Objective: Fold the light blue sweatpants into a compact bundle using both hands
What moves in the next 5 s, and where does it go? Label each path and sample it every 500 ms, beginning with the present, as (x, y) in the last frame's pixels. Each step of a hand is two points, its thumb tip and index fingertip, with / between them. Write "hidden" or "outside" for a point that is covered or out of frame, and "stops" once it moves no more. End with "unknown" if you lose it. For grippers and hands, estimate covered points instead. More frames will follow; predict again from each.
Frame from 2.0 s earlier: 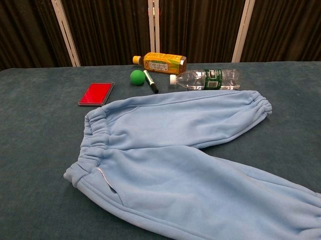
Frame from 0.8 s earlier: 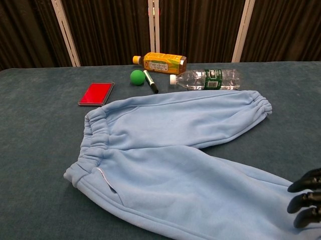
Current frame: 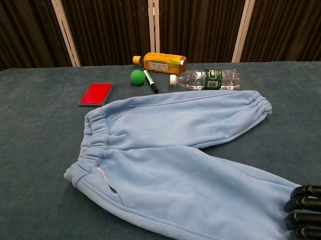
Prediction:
light blue sweatpants: (185, 163) (185, 163) (185, 161) (185, 159) (185, 158) (188, 152) (191, 133) (181, 122) (175, 113) stops
left robot hand: outside outside outside (21, 174)/(62, 131) (67, 192)/(104, 161) (87, 166)/(100, 159) (84, 125)/(95, 114) (83, 111)/(91, 100) (81, 108)/(88, 95) (75, 94)/(86, 75) (60, 77)/(74, 54)
right robot hand: (318, 239)/(292, 239) (316, 235)/(303, 229) (309, 206)/(298, 203) (310, 197)/(299, 195) (314, 193)/(302, 191) (316, 177)/(303, 175) (279, 99)/(266, 97) (251, 77)/(242, 75) (240, 73)/(232, 70) stops

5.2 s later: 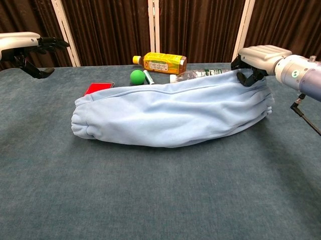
light blue sweatpants: (174, 111) (172, 115) (171, 115) (171, 115) (171, 115) (171, 115) (172, 115) (174, 115) (175, 115) (157, 115) (97, 126)
left robot hand: (54, 70)/(69, 46) (55, 72)/(71, 48) (54, 81)/(78, 55) (52, 97)/(86, 67) (53, 133)/(94, 90) (62, 137)/(96, 105) (77, 142)/(110, 113) (90, 138)/(118, 113) (98, 127)/(118, 109) (77, 123)/(97, 107) outside
right robot hand: (239, 74)/(232, 71) (237, 93)/(231, 74) (272, 56)/(276, 37) (306, 16)/(320, 0) outside outside outside outside outside outside outside

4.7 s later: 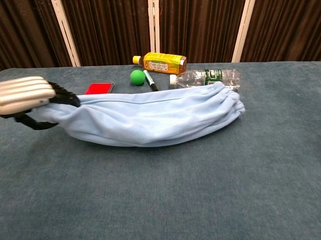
light blue sweatpants: (142, 115) (68, 134) (52, 136) (81, 127) (99, 127) (105, 122) (106, 121) (107, 122) (112, 127) stops
left robot hand: (58, 123)/(79, 106) outside outside (37, 90)/(68, 72) (93, 102)/(124, 79) (120, 83)/(149, 30) (92, 66)/(123, 49) (101, 85)/(131, 86) (123, 97)/(149, 99) (129, 99)/(154, 101) outside

